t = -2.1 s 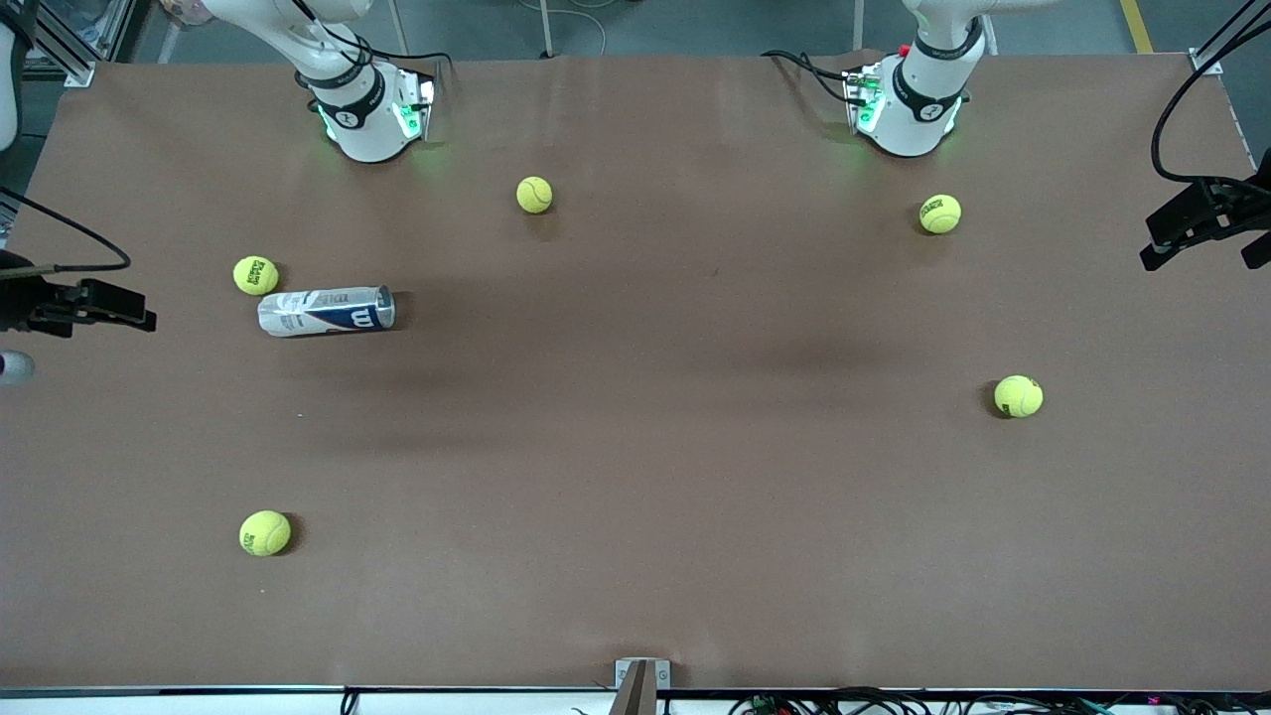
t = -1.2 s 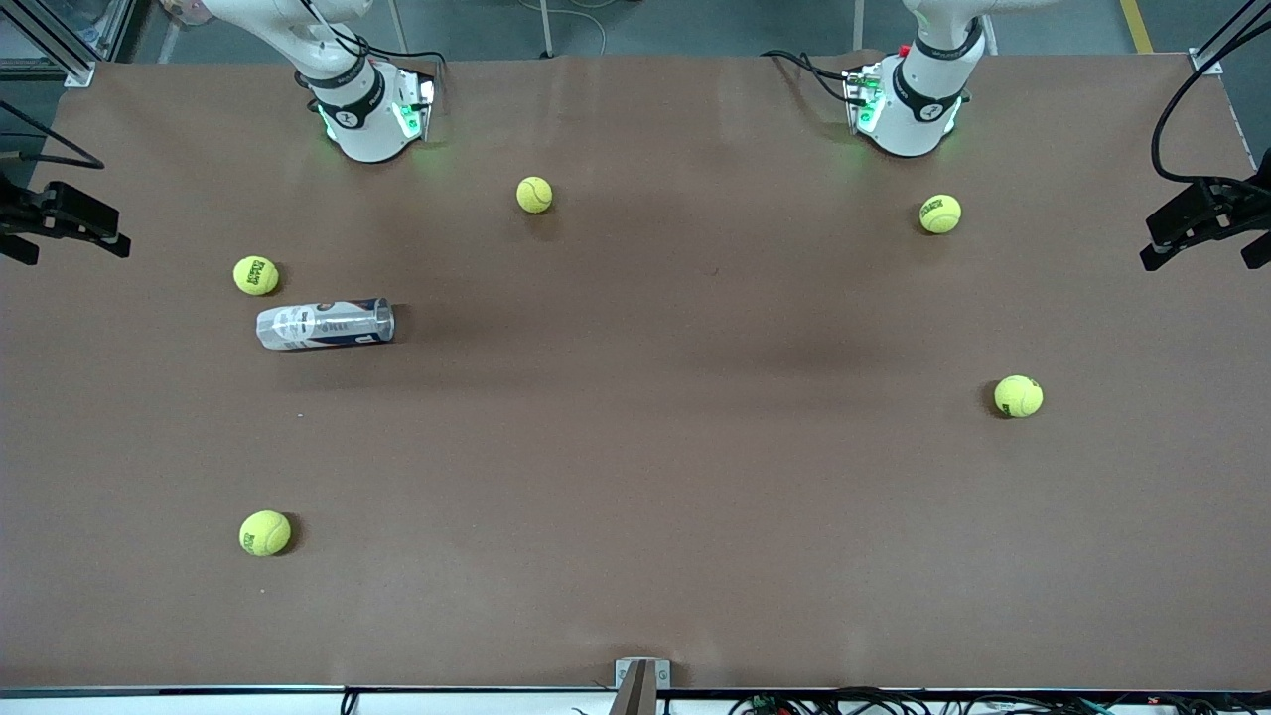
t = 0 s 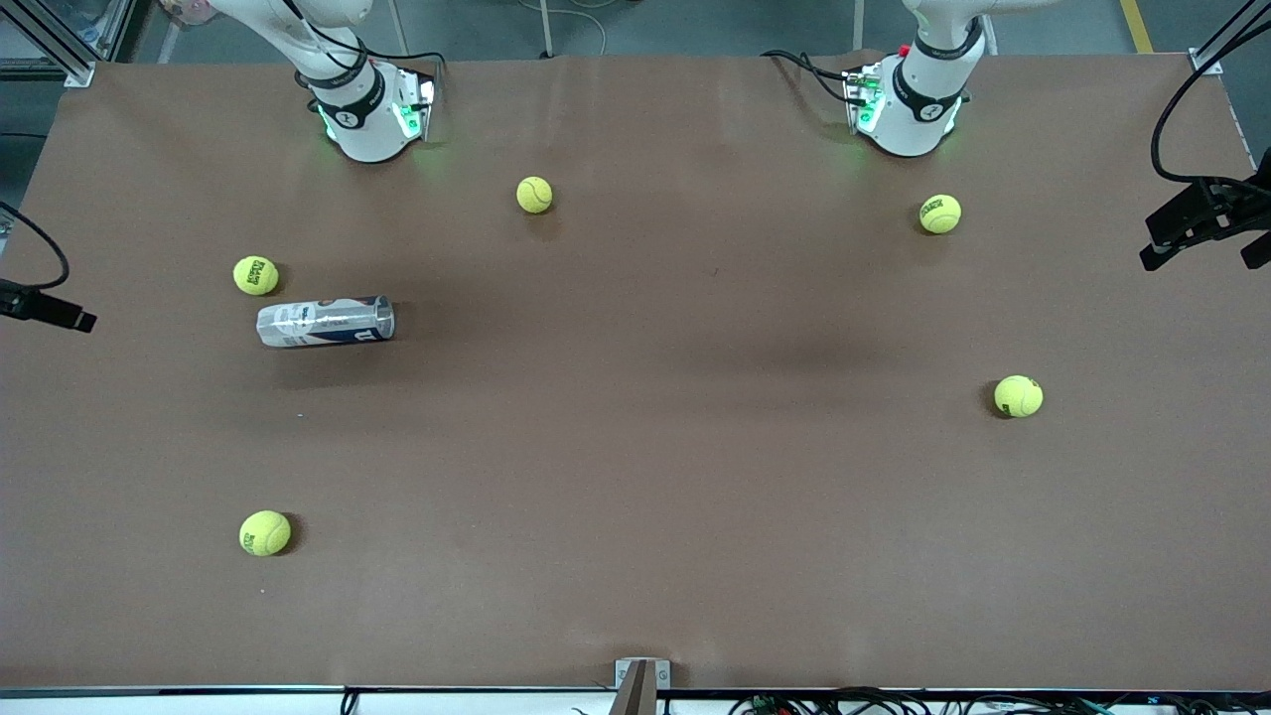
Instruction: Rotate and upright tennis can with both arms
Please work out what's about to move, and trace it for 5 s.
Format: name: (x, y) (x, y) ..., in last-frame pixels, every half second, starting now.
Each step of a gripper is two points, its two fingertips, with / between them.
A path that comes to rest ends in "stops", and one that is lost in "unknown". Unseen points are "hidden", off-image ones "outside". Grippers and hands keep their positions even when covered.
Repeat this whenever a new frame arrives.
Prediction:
white and blue tennis ball can: (326, 322) (326, 322) (326, 322) (326, 322) (326, 322) (327, 322) (329, 321) (334, 319) (351, 319) (404, 325) (513, 326)
robot's right gripper: (19, 305)/(90, 323) (61, 274)/(91, 334) (179, 288)/(187, 348) (248, 294)/(251, 348) (278, 299)/(278, 350) (298, 301)/(297, 350) (301, 298)/(301, 347) (309, 299)/(309, 343) (324, 311)/(326, 333) (375, 315)/(375, 343) (495, 312)/(494, 342)

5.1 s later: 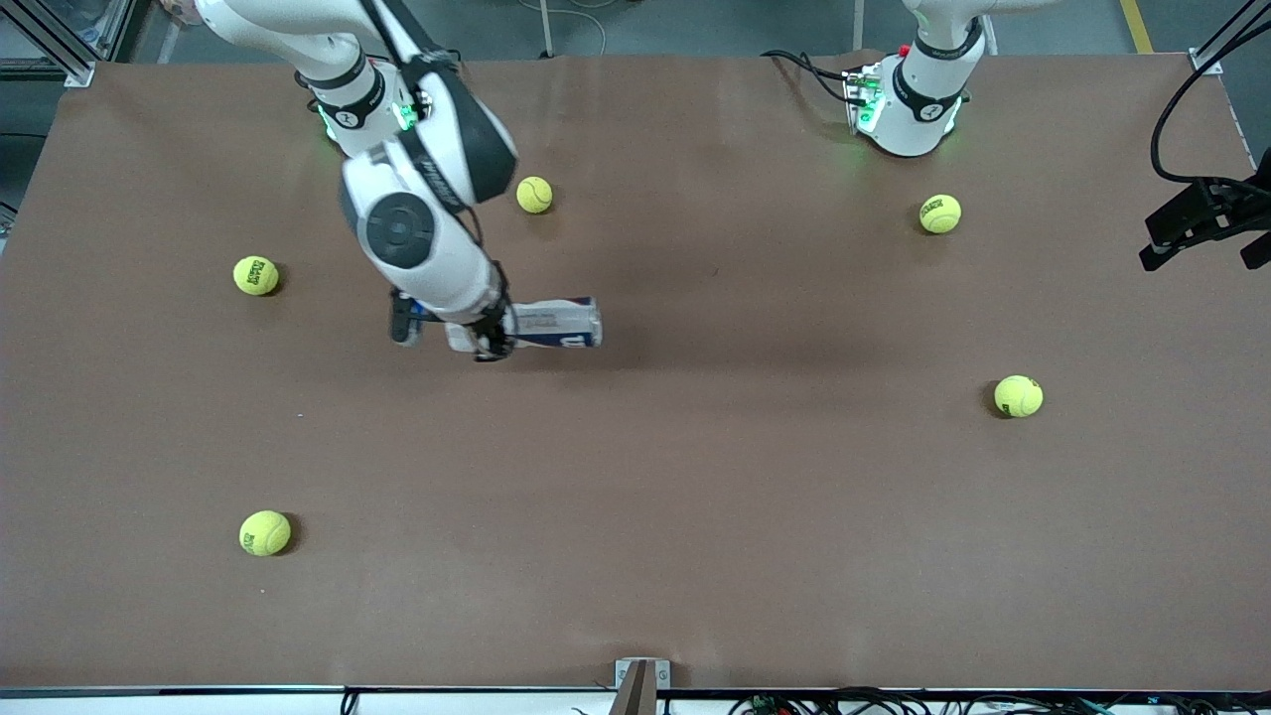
white and blue tennis ball can: (526, 326) (606, 353) (653, 350) (671, 354) (677, 366) stops
robot's left gripper: (1149, 263)/(1243, 261) (1148, 263)/(1243, 261) (1148, 263)/(1243, 261) (1148, 263)/(1243, 261) (1148, 263)/(1243, 261) (1148, 263)/(1243, 261) (1146, 264)/(1241, 262) (1031, 279)/(1109, 281) (836, 322)/(891, 322) (762, 353)/(796, 350) (741, 366)/(758, 371)
robot's right gripper: (509, 314)/(508, 344) (593, 345)/(592, 374) (637, 341)/(639, 368) (653, 345)/(655, 370) (659, 350)/(659, 380) (658, 334)/(657, 386) (611, 328)/(628, 384) (394, 369)/(443, 413) (215, 404)/(281, 423) (114, 409)/(185, 418) (99, 412)/(172, 419)

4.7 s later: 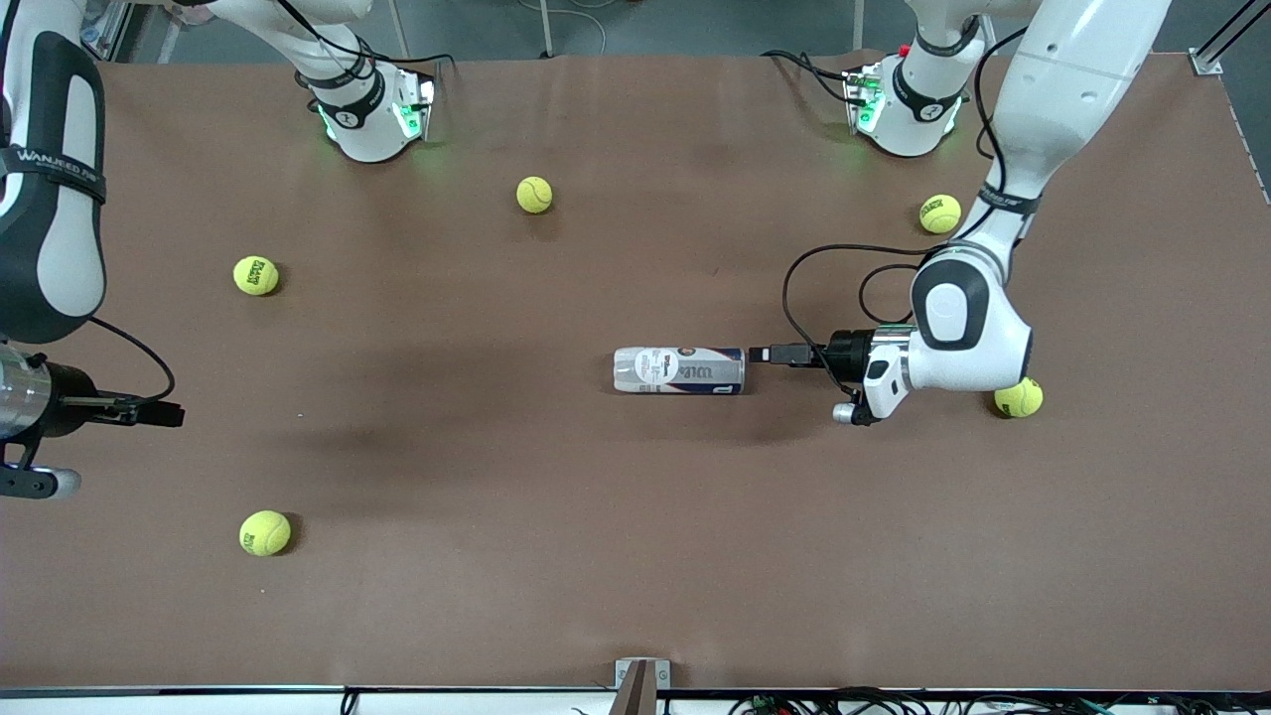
white and blue tennis ball can: (679, 371) (679, 371) (679, 375) (680, 383) (705, 379) (716, 371) (681, 333) (672, 326) (676, 324) stops
robot's left gripper: (750, 357)/(775, 358) (735, 370)/(749, 374) (715, 368)/(722, 371) (720, 389)/(721, 389) (736, 386)/(737, 386) (714, 376)/(717, 375) (663, 329)/(666, 328) (642, 315)/(645, 314) (631, 324)/(648, 318) (618, 338)/(667, 321) (685, 360)/(749, 332)
robot's right gripper: (105, 410)/(176, 417) (97, 411)/(171, 417) (80, 368)/(159, 373) (64, 321)/(142, 328) (56, 291)/(135, 297) (57, 252)/(138, 257) (50, 240)/(132, 245) (54, 244)/(137, 246) (60, 246)/(143, 243) stops

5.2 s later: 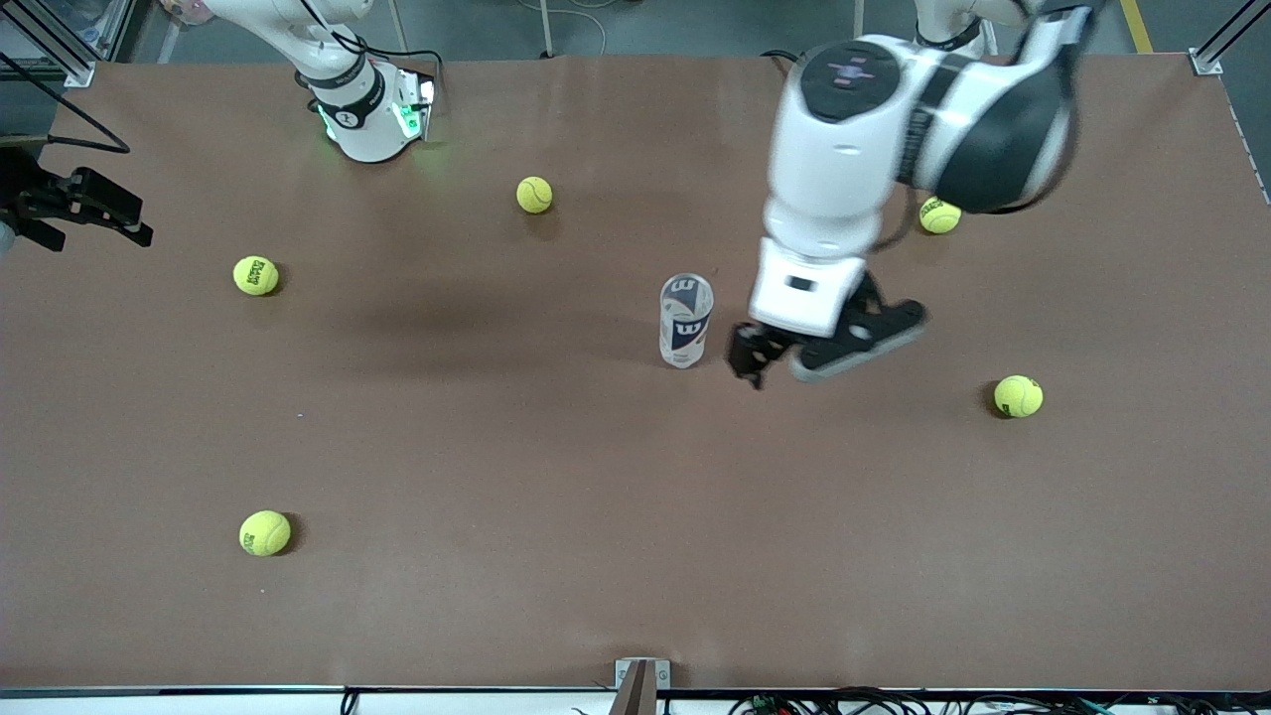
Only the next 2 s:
robot's left gripper: (763, 385)/(831, 357) (993, 403)/(1070, 372) (1105, 346)/(1198, 343) (1172, 299)/outside (1153, 300)/(1252, 301)

